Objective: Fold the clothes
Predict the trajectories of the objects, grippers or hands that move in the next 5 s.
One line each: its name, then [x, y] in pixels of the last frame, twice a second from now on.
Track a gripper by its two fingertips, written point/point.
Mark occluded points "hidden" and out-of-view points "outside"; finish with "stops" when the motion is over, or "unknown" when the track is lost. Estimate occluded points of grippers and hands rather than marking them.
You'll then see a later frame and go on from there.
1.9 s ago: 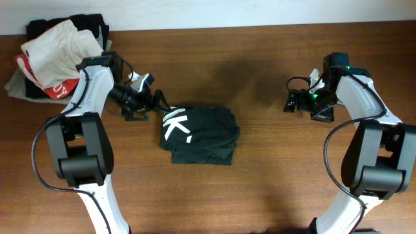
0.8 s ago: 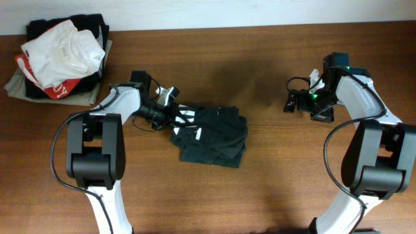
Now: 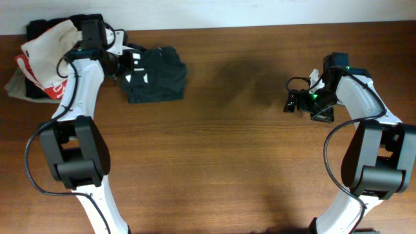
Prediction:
folded black shirt with white lettering: [154, 74] [112, 34] [93, 36] [73, 38] [73, 40] [70, 44] [70, 45] [67, 46] stops
robot's left gripper: [130, 65]/[131, 65] [95, 28]/[96, 28] [56, 36]/[57, 36] [45, 35]/[46, 35] [32, 46]/[39, 41] [17, 44]/[26, 38] [26, 39]/[26, 39] [17, 38]/[24, 34] [36, 3]/outside [51, 14]/[72, 9] [51, 14]/[72, 9]
robot's right gripper: [285, 110]/[311, 118] [285, 110]/[311, 118] [285, 110]/[311, 118] [286, 110]/[311, 118] [285, 110]/[311, 118] [285, 110]/[311, 118] [285, 110]/[311, 118] [285, 110]/[311, 118] [280, 112]/[304, 122] [289, 107]/[317, 112] [295, 126]/[327, 128]

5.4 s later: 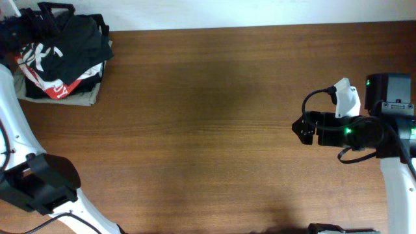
robot's left gripper: [51, 14]/[72, 9] [51, 14]/[72, 9] [51, 14]/[72, 9] [51, 14]/[72, 9] [51, 14]/[72, 9] [51, 14]/[72, 9] [51, 14]/[72, 9] [51, 14]/[72, 9] [51, 14]/[72, 9] [89, 33]/[113, 29] [147, 103]/[174, 111]
robot's right gripper: [294, 127]/[326, 130] [284, 131]/[313, 126] [264, 159]/[290, 142] [270, 157]/[300, 140] [274, 148]/[307, 133] [270, 150]/[302, 137] stops

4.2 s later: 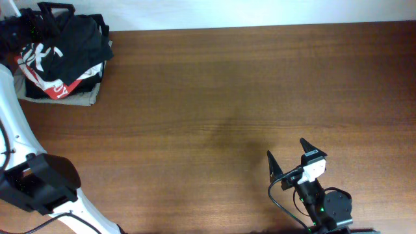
robot's left gripper: [52, 14]/[72, 9] [133, 65]/[159, 66] [138, 100]/[169, 116] [119, 136]/[154, 145] [113, 146]/[147, 149] stops

